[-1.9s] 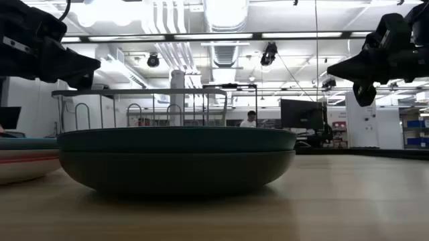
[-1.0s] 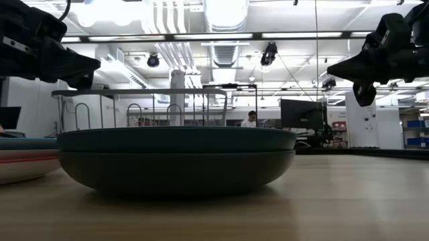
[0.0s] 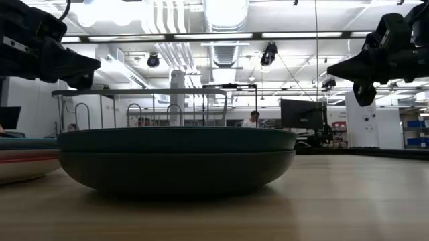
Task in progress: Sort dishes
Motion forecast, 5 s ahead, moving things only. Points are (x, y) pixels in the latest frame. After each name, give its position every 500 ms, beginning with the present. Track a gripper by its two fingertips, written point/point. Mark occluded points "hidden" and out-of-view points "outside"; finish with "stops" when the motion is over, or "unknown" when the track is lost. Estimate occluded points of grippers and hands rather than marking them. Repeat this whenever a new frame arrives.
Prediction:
robot's left gripper: (96, 64)/(96, 64) (96, 64)/(96, 64) (97, 58)/(97, 58) outside outside outside (103, 12)/(103, 12) (70, 58)/(70, 58) outside outside outside
robot's right gripper: (327, 72)/(327, 72) (327, 72)/(327, 72) (327, 72)/(327, 72) (326, 49)/(326, 49) (320, 33)/(320, 33) (303, 26)/(303, 26) (295, 19)/(295, 19) (290, 22)/(290, 22) (305, 20)/(305, 20) (318, 18)/(318, 18) (317, 20)/(317, 20)

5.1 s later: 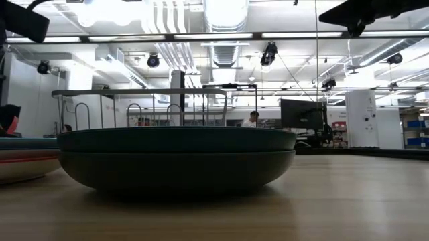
cream bowl with blue rim: (20, 150) (20, 150) (20, 149) (21, 146) (25, 133) (21, 145) (20, 150) (20, 151) (20, 151) (20, 148) (21, 144)
robot's right gripper: (317, 21)/(317, 21) (317, 22)/(317, 22) (317, 22)/(317, 22) (317, 22)/(317, 22) (317, 22)/(317, 22) (317, 22)/(317, 22) (317, 22)/(317, 22) (317, 22)/(317, 22) (317, 23)/(317, 23) (313, 32)/(313, 32) (313, 32)/(313, 32)

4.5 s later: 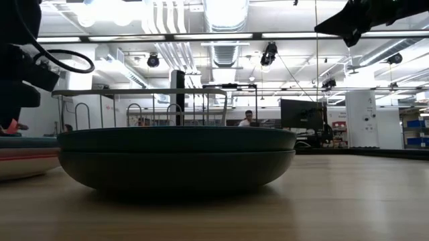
cream bowl with blue rim: (20, 148) (21, 144) (23, 140) (23, 140) (21, 145) (20, 149) (20, 147) (24, 137) (22, 143) stops
robot's left gripper: outside outside (1, 146)/(3, 149) outside outside outside outside outside outside outside (9, 64)/(5, 60)

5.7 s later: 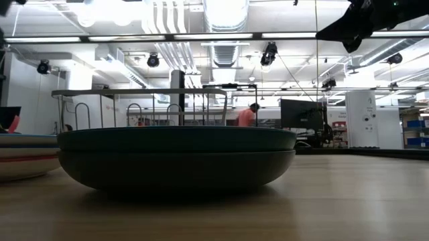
cream bowl with blue rim: (21, 145) (20, 147) (22, 143) (30, 116) (32, 109) (28, 122) (24, 137) (20, 150) stops
robot's right gripper: (315, 38)/(315, 38) (315, 38)/(315, 38) (315, 39)/(315, 39) (315, 37)/(315, 37) (321, 9)/(321, 9) (266, 12)/(266, 12) (215, 18)/(215, 18) (216, 34)/(213, 35) (221, 39)/(214, 42) stops

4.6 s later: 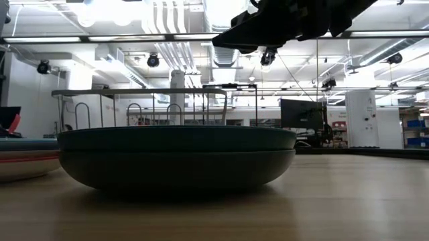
robot's right gripper: (222, 40)/(214, 43) (221, 42)/(214, 44) (190, 47)/(184, 46) (165, 78)/(157, 74) (167, 84)/(159, 80) (168, 84)/(159, 80) (168, 81)/(158, 78) (157, 48)/(145, 43) (155, 47)/(144, 44) (157, 51)/(146, 48) (158, 52)/(147, 50)

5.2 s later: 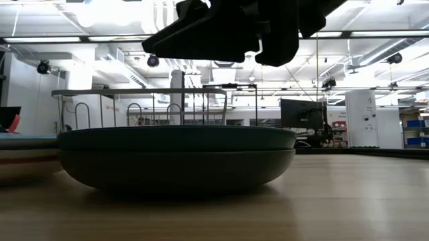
robot's right gripper: (158, 52)/(146, 49) (136, 66)/(123, 56) (132, 71)/(121, 60) (140, 57)/(139, 57) (142, 65)/(142, 65) (167, 36)/(165, 37) (195, 64)/(178, 75) (198, 89)/(181, 95) (203, 96)/(186, 102) stops

